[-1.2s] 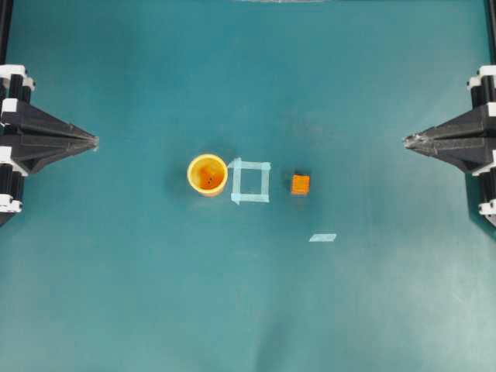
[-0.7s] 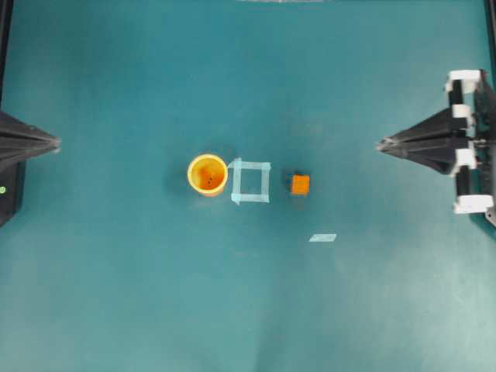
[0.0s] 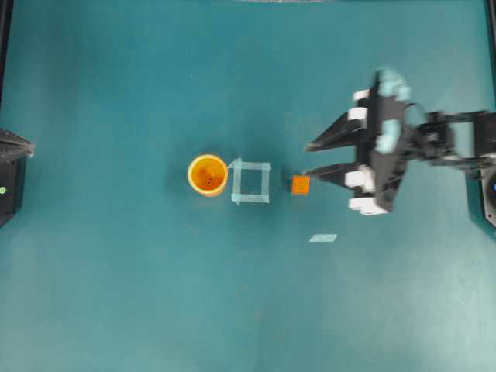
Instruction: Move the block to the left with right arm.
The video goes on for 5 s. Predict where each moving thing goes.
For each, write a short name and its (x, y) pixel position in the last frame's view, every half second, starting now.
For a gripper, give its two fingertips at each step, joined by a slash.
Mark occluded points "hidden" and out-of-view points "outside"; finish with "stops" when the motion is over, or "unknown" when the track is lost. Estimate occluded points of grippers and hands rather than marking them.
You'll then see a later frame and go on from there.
orange block: (300, 184) (300, 184) (300, 184) (302, 181) (301, 169) (252, 154) (142, 140) (90, 155) (74, 168) stops
robot's left gripper: (13, 137)/(12, 146) outside outside outside outside outside outside outside outside outside outside
robot's right gripper: (311, 181)/(313, 135) (294, 198)/(298, 155) (293, 201)/(298, 157) (292, 201)/(296, 162) (300, 189)/(304, 154) (260, 175)/(264, 136) (141, 158)/(145, 117) (76, 176)/(79, 136) (61, 181)/(64, 140) stops

